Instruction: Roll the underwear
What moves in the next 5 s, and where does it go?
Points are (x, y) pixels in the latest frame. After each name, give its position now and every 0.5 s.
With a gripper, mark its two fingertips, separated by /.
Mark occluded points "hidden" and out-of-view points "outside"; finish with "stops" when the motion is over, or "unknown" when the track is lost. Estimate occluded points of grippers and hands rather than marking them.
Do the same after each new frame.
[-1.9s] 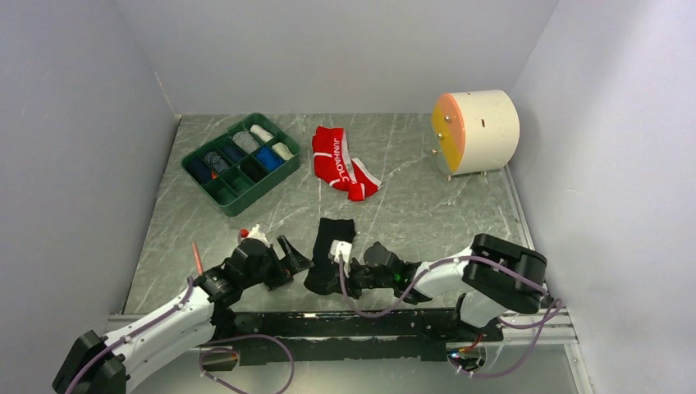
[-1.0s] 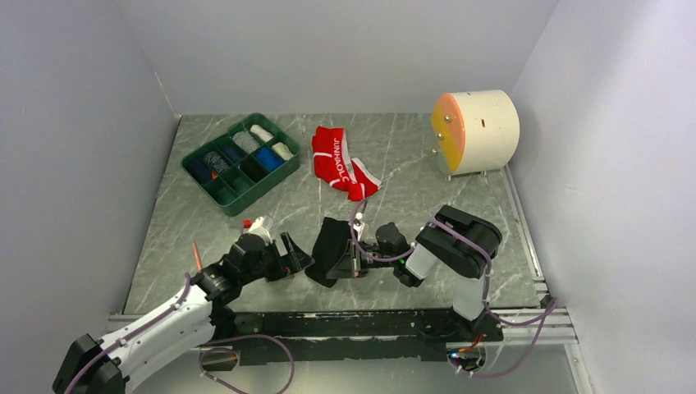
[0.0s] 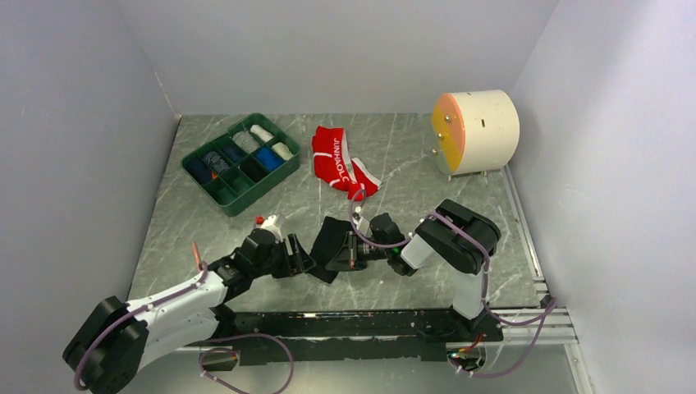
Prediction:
robot's right gripper: (327, 268)/(327, 268) (322, 264)/(329, 266) (318, 264)/(329, 261) (316, 266)/(332, 259) (318, 270)/(331, 264) (328, 265)/(329, 265) (326, 266)/(328, 265) (326, 265)/(328, 265) (334, 245)/(351, 241) (326, 274)/(337, 252) (313, 291)/(318, 269)

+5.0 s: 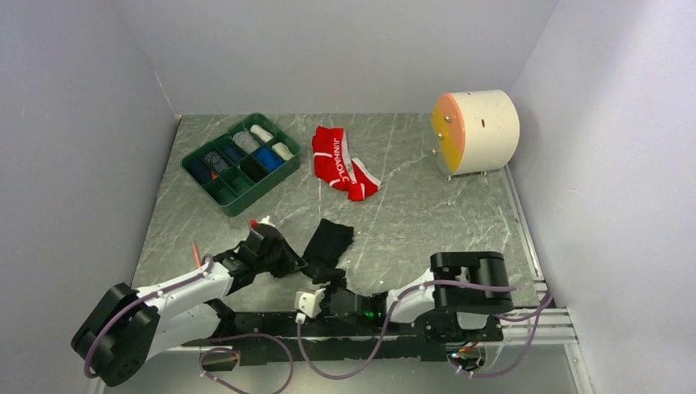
black underwear: (326, 249) (327, 250) (322, 254) (317, 257) (312, 261) (314, 261) stops
robot's left gripper: (305, 265)/(306, 264) (307, 267)/(307, 267) (304, 269)/(308, 267) (292, 275)/(309, 263) (285, 272)/(305, 259) (282, 274)/(301, 262) (282, 278)/(299, 267) (292, 272)/(304, 264) (297, 268)/(303, 264) stops
robot's right gripper: (313, 291)/(317, 269) (314, 282)/(319, 266) (317, 275)/(318, 274) (313, 282)/(313, 280) (308, 282)/(308, 281) (311, 277)/(311, 277) (314, 277)/(314, 277) (316, 276)/(316, 277) (314, 272)/(319, 273) (318, 273)/(328, 268) (299, 284)/(307, 268)

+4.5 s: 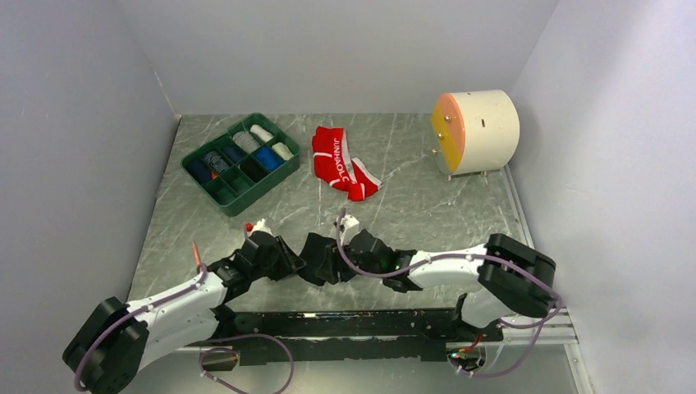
robot's right gripper: (317, 273)/(327, 267) (300, 285)/(308, 268) (309, 285)/(314, 271) (312, 273)/(313, 272) (311, 273)/(312, 272) (310, 276)/(311, 274) (306, 282)/(314, 270) (306, 291)/(316, 271) (308, 282)/(314, 270) (314, 278)/(316, 276) (314, 278)/(316, 276)

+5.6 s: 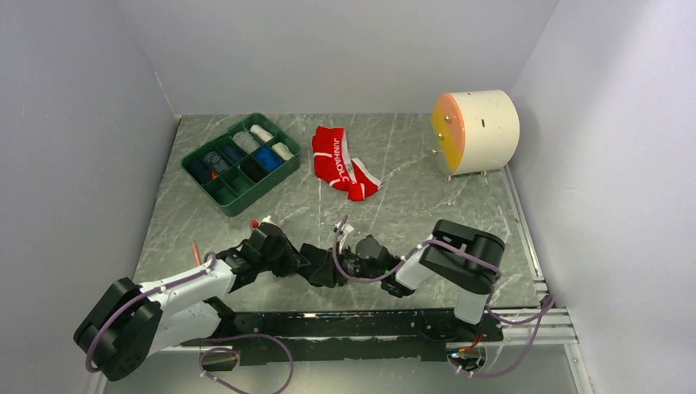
robot's right gripper: (309, 279)/(314, 276) (316, 278)/(326, 262) (305, 285)/(313, 267) (311, 273)/(311, 272) (314, 269)/(315, 268) (311, 269)/(313, 268) (316, 272)/(325, 261) (306, 277)/(314, 263) (310, 268)/(311, 267) (310, 268)/(311, 267) (310, 267)/(317, 258)

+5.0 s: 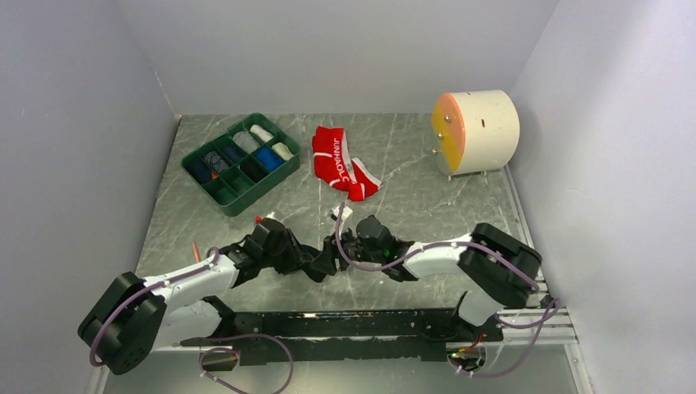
robot's right gripper: (310, 265)/(319, 256) (311, 281)/(321, 263) (311, 270)/(315, 264) stops

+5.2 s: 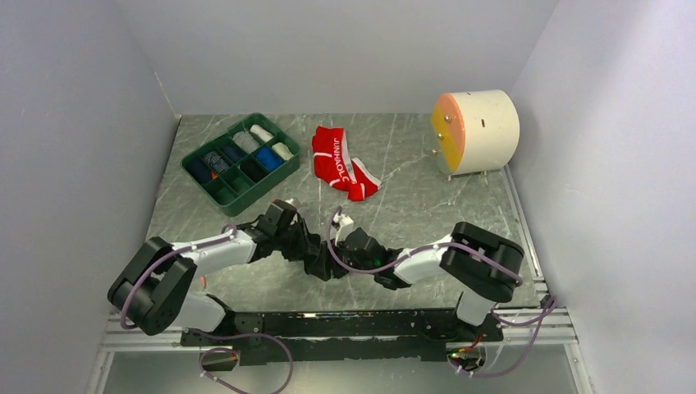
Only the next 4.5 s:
black underwear: (314, 254) (315, 251) (303, 209) (252, 169) (238, 178) stops
robot's left gripper: (311, 258)/(317, 255) (315, 253)/(321, 251) (301, 212)/(308, 210) (253, 168)/(260, 164) (238, 172)/(243, 167) (238, 182)/(244, 177) (239, 186)/(245, 181) (239, 187)/(245, 182) (231, 186)/(245, 176) (226, 178)/(241, 167)
robot's right gripper: (308, 271)/(319, 265) (342, 259)/(360, 254) (360, 259)/(380, 258) (353, 261)/(373, 258) (360, 265)/(380, 261) (356, 264)/(376, 260) (351, 263)/(371, 259) stops

